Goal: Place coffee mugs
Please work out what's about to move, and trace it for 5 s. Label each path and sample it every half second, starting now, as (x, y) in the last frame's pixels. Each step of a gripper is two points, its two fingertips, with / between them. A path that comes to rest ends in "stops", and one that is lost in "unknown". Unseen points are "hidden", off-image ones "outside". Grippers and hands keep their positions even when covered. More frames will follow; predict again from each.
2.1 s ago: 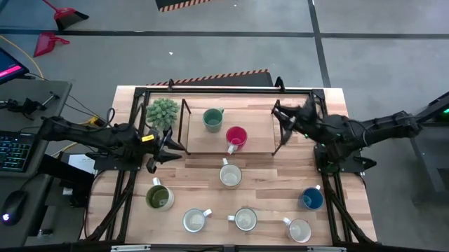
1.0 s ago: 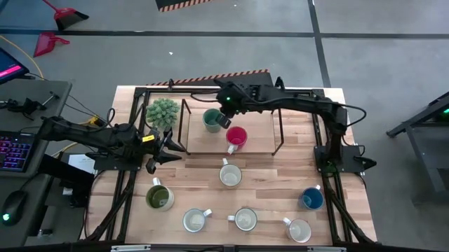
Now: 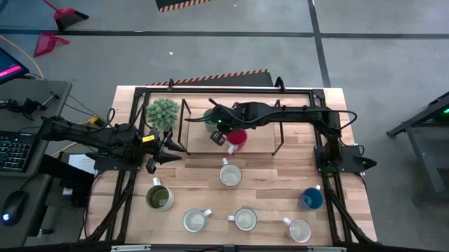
teal green mug: (213, 120) (213, 120) (213, 120) (213, 119) (211, 119) (210, 118) (208, 118) (207, 117) stops
robot's right gripper: (219, 125)/(220, 125) (219, 127)/(219, 126) (219, 127)/(220, 126) (217, 126)/(217, 125) (217, 127)/(218, 126) (221, 120)/(221, 119) (214, 124)/(215, 123) (219, 119)/(220, 119) (213, 117)/(213, 117) (216, 116)/(217, 115) (212, 114)/(213, 113)

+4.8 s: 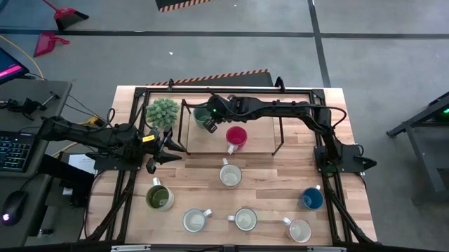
robot's left gripper: (185, 152)/(183, 158) (185, 152)/(183, 158) (185, 152)/(183, 158) (185, 152)/(183, 158) (185, 152)/(183, 158) (185, 152)/(183, 158) (185, 153)/(183, 159) (186, 147)/(185, 153) (186, 143)/(184, 149) (185, 135)/(184, 142) (180, 128)/(179, 134)
robot's right gripper: (212, 113)/(213, 113) (215, 107)/(216, 106) (216, 108)/(217, 107) (214, 110)/(215, 110) (210, 113)/(211, 113) (212, 112)/(212, 112) (241, 100)/(242, 99) (287, 121)/(287, 120) (289, 139)/(289, 138) (284, 143)/(284, 142) (286, 136)/(286, 135)

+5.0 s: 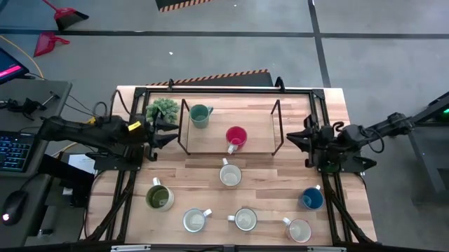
white mug with olive interior: (160, 197) (160, 197) (160, 197) (160, 197) (160, 197) (160, 197) (161, 197) (164, 199) (166, 198) (173, 186) (189, 162)
robot's left gripper: (180, 128)/(179, 134) (175, 145)/(176, 150) (173, 176)/(174, 181) (160, 185)/(161, 192) (163, 181)/(162, 187) (165, 183)/(164, 189) (168, 186)/(168, 192) (168, 185)/(168, 191) (166, 189)/(166, 189) (164, 176)/(164, 176) (184, 150)/(184, 150)

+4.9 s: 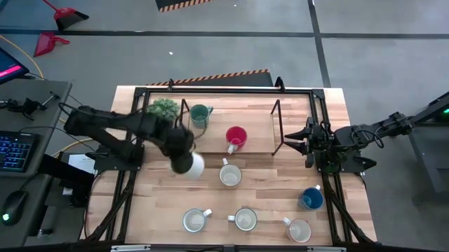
white mug with olive interior: (187, 165) (197, 150) (206, 136) (207, 137) (211, 142) (213, 143) (213, 139) stops
robot's left gripper: (180, 156)/(180, 156) (189, 134)/(189, 134) (197, 131)/(197, 131) (197, 132)/(197, 132) (199, 138)/(199, 138) (201, 140)/(201, 140) (200, 136)/(200, 136) (200, 136)/(200, 136) (198, 139)/(198, 139) stops
robot's right gripper: (284, 142)/(284, 137) (284, 141)/(284, 136) (284, 141)/(284, 136) (284, 144)/(284, 139) (284, 146)/(284, 141) (286, 151)/(285, 146) (287, 154)/(286, 148) stops

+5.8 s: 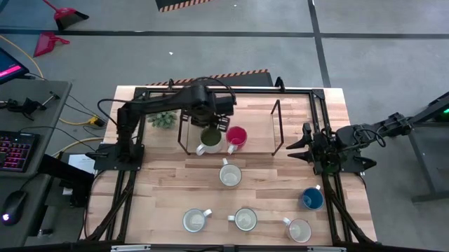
robot's left gripper: (203, 124)/(209, 126) (195, 117)/(199, 122) (162, 128)/(162, 135) (163, 158)/(162, 164) (174, 176)/(172, 181) (177, 174)/(175, 180) (177, 173)/(176, 178) stops
robot's right gripper: (287, 155)/(286, 149) (286, 147)/(285, 141) (289, 123)/(291, 118) (287, 113)/(290, 109) (263, 104)/(266, 100) (232, 104)/(234, 100) (223, 118)/(224, 117) (222, 129)/(223, 129) (221, 142)/(221, 142) (221, 145)/(221, 144) (222, 140)/(222, 139)

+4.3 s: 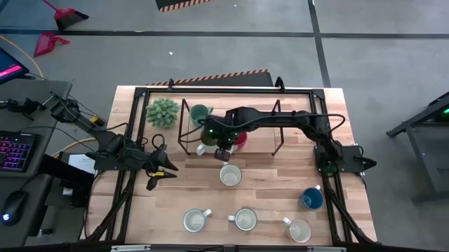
white mug with olive interior: (210, 140) (210, 140) (208, 139) (207, 139) (207, 139) (204, 139) (202, 139) stops
robot's right gripper: (221, 145)/(221, 145) (222, 143)/(222, 142) (218, 139)/(218, 138) (220, 140)/(220, 139) (220, 130)/(220, 130) (217, 133)/(217, 132) (214, 134)/(214, 133) (212, 134)/(212, 134) (216, 130)/(216, 129) (237, 122)/(237, 121) (240, 121)/(240, 121)

